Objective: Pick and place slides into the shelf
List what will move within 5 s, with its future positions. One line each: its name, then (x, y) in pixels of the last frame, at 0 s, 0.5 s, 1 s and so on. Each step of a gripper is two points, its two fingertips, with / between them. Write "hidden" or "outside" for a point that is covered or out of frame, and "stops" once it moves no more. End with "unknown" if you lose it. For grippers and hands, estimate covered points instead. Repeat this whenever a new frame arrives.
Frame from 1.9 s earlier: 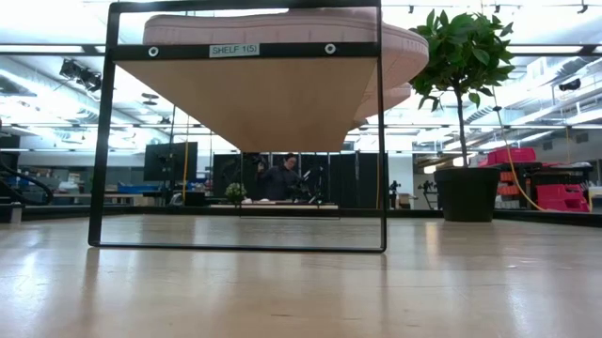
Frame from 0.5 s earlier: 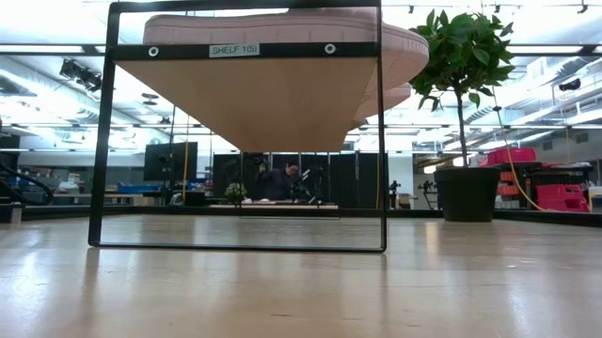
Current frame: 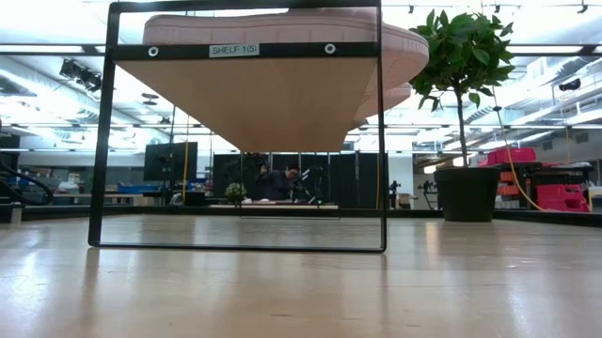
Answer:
wooden shelf with black metal frame: (246, 118) (246, 118) (246, 118) (246, 118) (246, 118) (246, 118) (246, 118) (246, 118) (246, 117) (242, 113) (232, 106)
pink slide sandal: (286, 39) (286, 39) (286, 39) (286, 39) (286, 39) (286, 39) (286, 39) (286, 39) (286, 38) (285, 29) (283, 12)
pink slide sandal: (303, 88) (303, 88) (303, 88) (303, 88) (303, 88) (303, 88) (303, 88) (303, 88) (304, 88) (306, 83) (310, 72)
beige slide sandal: (296, 117) (296, 117) (296, 117) (296, 117) (296, 117) (296, 117) (296, 117) (296, 117) (297, 117) (300, 115) (308, 111)
robot's left gripper: outside outside outside outside outside outside (216, 43)/(213, 46) (230, 70)/(226, 73) (233, 67)/(229, 70) (244, 55)/(239, 59) (248, 53)/(244, 57)

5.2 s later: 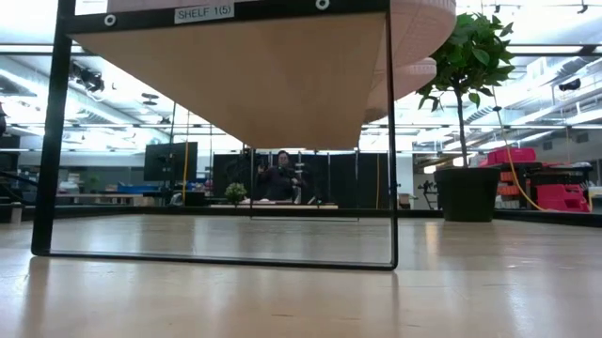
beige slide sandal: hidden hidden hidden hidden hidden (337, 94) (339, 89) (328, 91) (318, 94) stops
pink slide sandal: (282, 6) (282, 6) (282, 6) (282, 6) (282, 6) (283, 7) (287, 15) stops
robot's left gripper: (252, 51)/(248, 55) (265, 48)/(261, 52) (267, 44)/(265, 46) (273, 72)/(271, 75) (276, 80)/(273, 83) (287, 111)/(284, 114) (291, 108)/(289, 112) (289, 104)/(287, 107) (265, 99)/(263, 102) (258, 99)/(255, 102) (254, 79)/(251, 82)

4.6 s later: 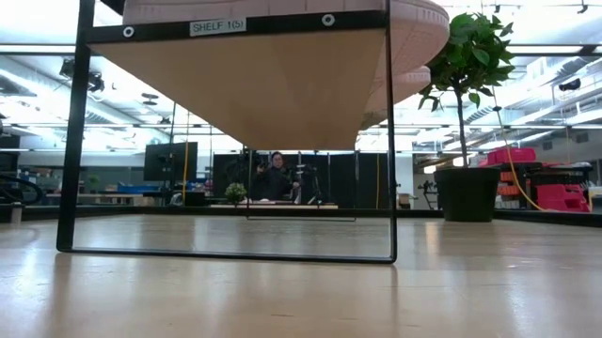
robot's left gripper: (256, 95)/(253, 98) (250, 80)/(248, 83) (244, 80)/(241, 82) (250, 100)/(247, 102) (250, 105)/(247, 107) (252, 121)/(249, 123) (251, 128)/(245, 132) (253, 128)/(243, 134) (250, 118)/(239, 125) (236, 121)/(227, 126) (229, 73)/(221, 70)
robot's right gripper: outside outside outside outside outside outside/(404, 15) outside/(403, 14) outside/(402, 21) outside/(402, 21) (400, 2)/(402, 24) (410, 78)/(424, 89)

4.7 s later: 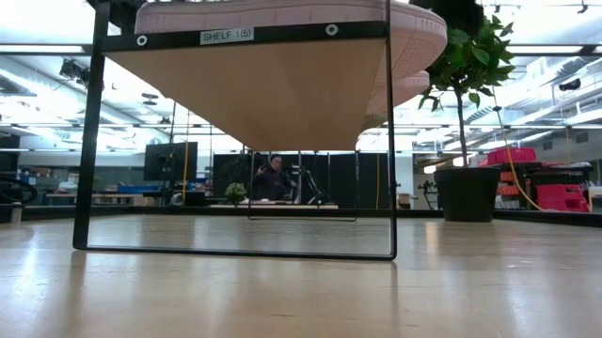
pink slide sandal: (292, 26) (292, 26) (292, 26) (292, 26) (292, 26) (292, 26) (292, 26) (291, 22) (290, 17) (289, 13) (288, 12)
robot's left gripper: (231, 113)/(223, 117) (226, 51)/(217, 41) (227, 39)/(214, 27) (227, 33)/(213, 20) (227, 33)/(213, 20) (228, 32)/(213, 19) (228, 32)/(213, 19) (228, 32)/(213, 20) (227, 32)/(213, 20) stops
robot's right gripper: (400, 22)/(407, 40) (411, 101)/(428, 111) (404, 89)/(415, 105) (395, 93)/(403, 108) (389, 93)/(397, 109) (380, 104)/(388, 119) (371, 115)/(380, 129) (370, 103)/(371, 105) (373, 99)/(373, 101) (373, 87)/(374, 88) (369, 75)/(369, 76)

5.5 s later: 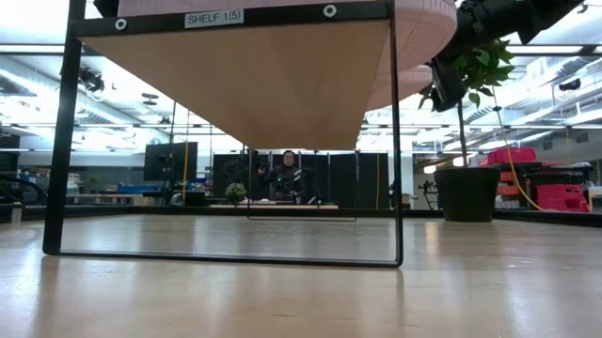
beige slide sandal: hidden hidden (312, 98) (314, 98) (316, 101) (319, 104) (322, 108) (320, 109) (318, 109) stops
wooden shelf with black metal frame: (233, 105) (233, 105) (235, 106) (233, 105) (232, 104) (232, 105) (232, 105) (241, 110) (245, 112) stops
pink slide sandal: (288, 10) (288, 10) (289, 13) (287, 9) (287, 9) (287, 10) (287, 10) (292, 21) (294, 25) stops
robot's left gripper: (225, 36)/(210, 23) (225, 40)/(210, 27) (225, 41)/(210, 28) (225, 41)/(210, 28) (224, 41)/(209, 29) (224, 42)/(209, 29) (224, 42)/(209, 30) (223, 43)/(208, 31) (224, 47)/(209, 34) (228, 59)/(213, 47) (226, 51)/(211, 40)
robot's right gripper: (366, 62)/(366, 64) (375, 60)/(376, 62) (394, 76)/(395, 78) (397, 68)/(397, 69) (393, 58)/(394, 60) (394, 61)/(395, 63) (402, 82)/(403, 84) (399, 77)/(400, 79) (399, 77)/(401, 81) (394, 100)/(396, 103) (389, 83)/(393, 91)

